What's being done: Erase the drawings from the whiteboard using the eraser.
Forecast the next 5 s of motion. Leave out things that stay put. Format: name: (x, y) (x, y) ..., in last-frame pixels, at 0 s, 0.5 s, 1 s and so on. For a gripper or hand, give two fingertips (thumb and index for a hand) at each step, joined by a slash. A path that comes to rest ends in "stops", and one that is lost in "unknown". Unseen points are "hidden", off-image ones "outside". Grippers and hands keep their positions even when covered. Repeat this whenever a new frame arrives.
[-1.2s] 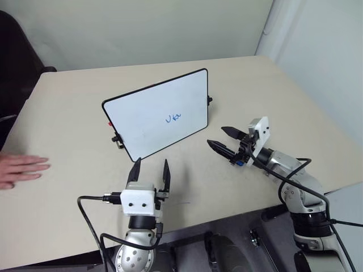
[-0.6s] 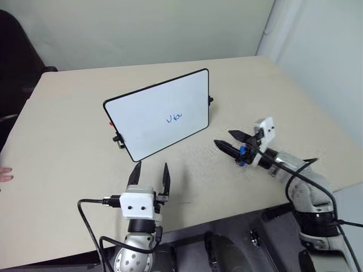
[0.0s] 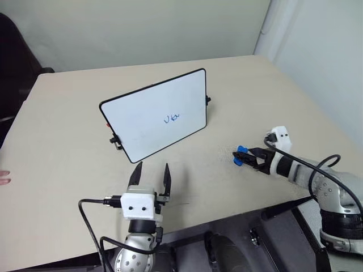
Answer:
blue eraser: (242, 156) (242, 157) (243, 157) (244, 158) (245, 158) (248, 162) (249, 164) (249, 163) (228, 145) (192, 124) (175, 119)
right gripper: (233, 154)/(247, 150) (231, 153)/(247, 149) (232, 153)/(249, 148) (232, 154)/(250, 149) (233, 155)/(250, 151) (236, 155)/(254, 153) (240, 159)/(254, 157) (244, 165)/(251, 162) (224, 149)/(230, 145) (189, 128)/(194, 124) (171, 123)/(177, 118)

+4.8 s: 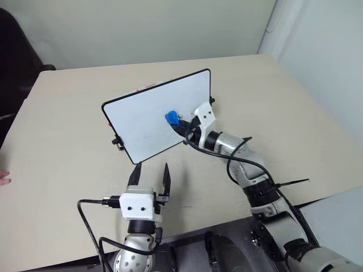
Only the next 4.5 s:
blue eraser: (174, 120) (177, 119) (182, 123) (171, 122) (163, 124) (162, 122) (166, 123) (169, 123) (195, 133) (226, 155)
right gripper: (171, 125)/(176, 120) (174, 123)/(180, 118) (179, 126)/(185, 122) (168, 125)/(174, 121) (160, 127)/(166, 123) (159, 126)/(165, 121) (163, 127)/(168, 122) (166, 127)/(172, 123) (192, 137)/(198, 132) (221, 159)/(228, 154)
human hand: (0, 193)/(11, 181) (0, 192)/(12, 179) (0, 194)/(9, 182) outside outside (0, 197)/(2, 185) stops

